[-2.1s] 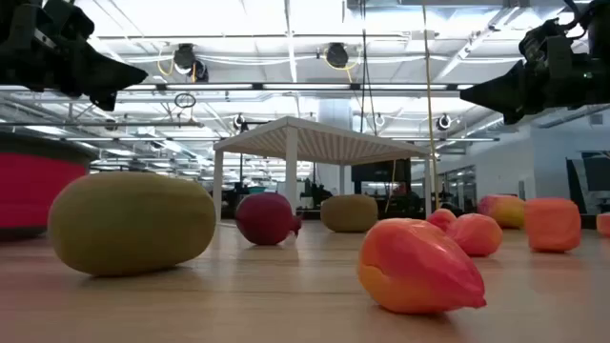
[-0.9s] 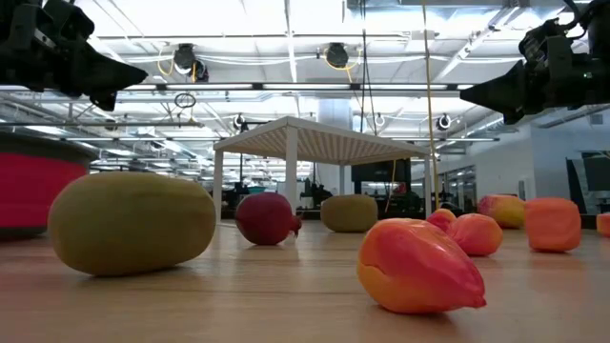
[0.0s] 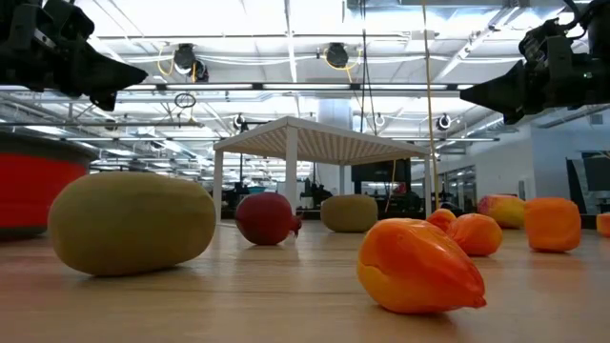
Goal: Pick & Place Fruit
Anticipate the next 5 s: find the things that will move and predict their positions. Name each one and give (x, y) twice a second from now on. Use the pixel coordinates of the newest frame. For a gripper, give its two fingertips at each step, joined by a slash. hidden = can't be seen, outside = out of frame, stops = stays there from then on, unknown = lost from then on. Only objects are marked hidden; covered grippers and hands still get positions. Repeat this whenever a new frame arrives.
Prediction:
robot's left gripper: (146, 76)/(145, 75) (146, 76)/(145, 75) (146, 76)/(145, 75) (146, 76)/(146, 75) (149, 60)/(149, 59) (152, 24)/(152, 23) (187, 60)/(187, 60) (130, 74)/(130, 72) (79, 69)/(80, 68) (72, 66)/(73, 65) (63, 78)/(70, 71)

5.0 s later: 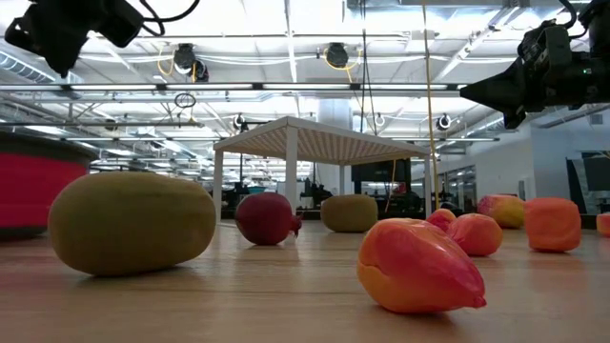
red collapsible colander with gray rim: (29, 186) (29, 186) (29, 186) (29, 186) (25, 186) (20, 185) (21, 178) (42, 144) (83, 75) (141, 48) (227, 25)
robot's left gripper: (63, 78)/(70, 71) (54, 98)/(78, 84) (115, 121)/(77, 110) (115, 169)/(65, 167) (112, 186)/(82, 185) (89, 185)/(82, 185) (65, 165)/(62, 165) (88, 120)/(87, 119) (91, 101)/(91, 100) (124, 75)/(125, 75) (199, 27)/(200, 26)

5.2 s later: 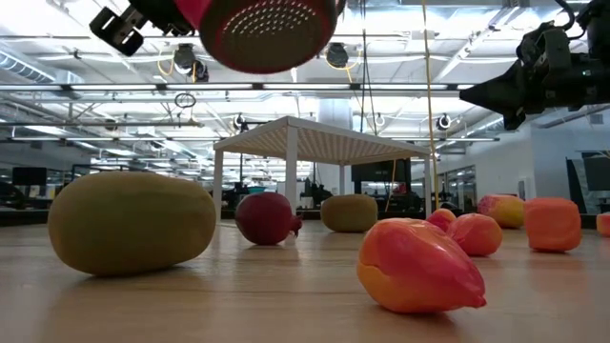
red collapsible colander with gray rim: (261, 16) (274, 7) (285, 10) (290, 28) (295, 46) (300, 64) (309, 69) (304, 73) (308, 68) (309, 66) (302, 75)
robot's left gripper: (201, 26)/(201, 25) (215, 14)/(215, 14) (230, 10)/(230, 9) (270, 39)/(271, 38) (249, 55)/(250, 55) (248, 61)/(249, 61) (258, 67)/(259, 67) (252, 72)/(253, 72) (254, 72)/(255, 72) (261, 74)/(262, 73) (244, 86)/(245, 86)

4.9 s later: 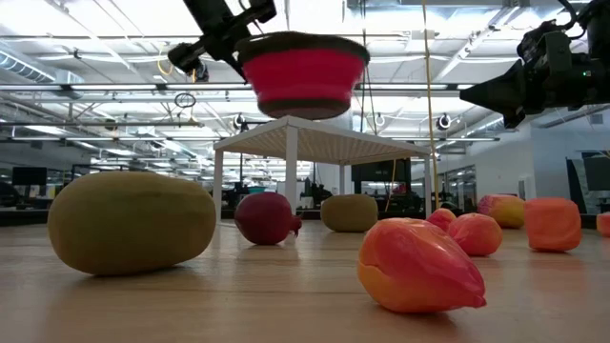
red collapsible colander with gray rim: (303, 73) (299, 82) (293, 87) (292, 89) stops
robot's left gripper: (250, 80)/(250, 80) (249, 91)/(249, 90) (243, 93)/(244, 93) (243, 93)/(244, 93) (239, 97)/(249, 90) (228, 103)/(249, 89) (226, 94)/(248, 79) (204, 58)/(223, 41) (200, 34)/(213, 13) (186, 26)/(192, 7) (167, 20)/outside

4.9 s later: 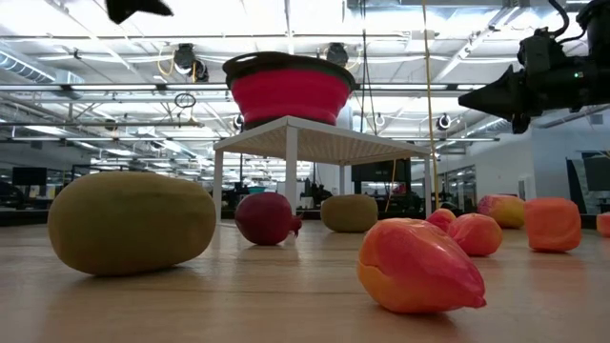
robot's left gripper: (173, 14)/outside (154, 35)/(148, 11) (144, 40)/(135, 17) (150, 45)/(136, 22) (156, 63)/(143, 40) (156, 65)/(143, 45) (160, 75)/(149, 56) (161, 82)/(150, 63) (161, 88)/(149, 70) stops
robot's right gripper: (458, 102)/(458, 102) (460, 107)/(460, 107) (458, 98)/(458, 98) (458, 92)/(458, 92) (459, 95)/(459, 96) (458, 95)/(459, 100) (458, 69)/(459, 79) (440, 60)/(443, 67) (450, 94)/(453, 97) (488, 112)/(488, 112) (497, 124)/(505, 126)

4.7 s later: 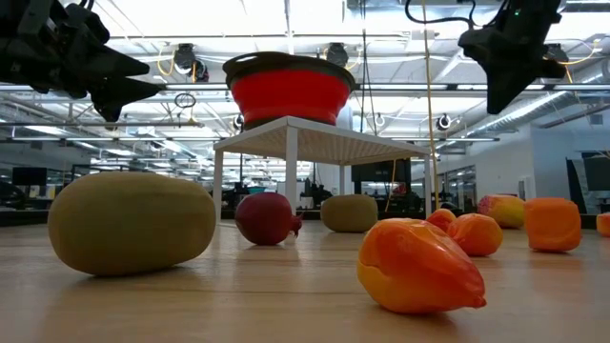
robot's right gripper: (491, 114)/(493, 115) (498, 128)/(512, 131) (498, 138)/(525, 143) (494, 136)/(524, 143) (483, 136)/(527, 144) (470, 134)/(517, 145) (473, 159)/(520, 159) (476, 168)/(525, 165) (482, 203)/(537, 208) (483, 222)/(535, 231) (492, 218)/(525, 225)

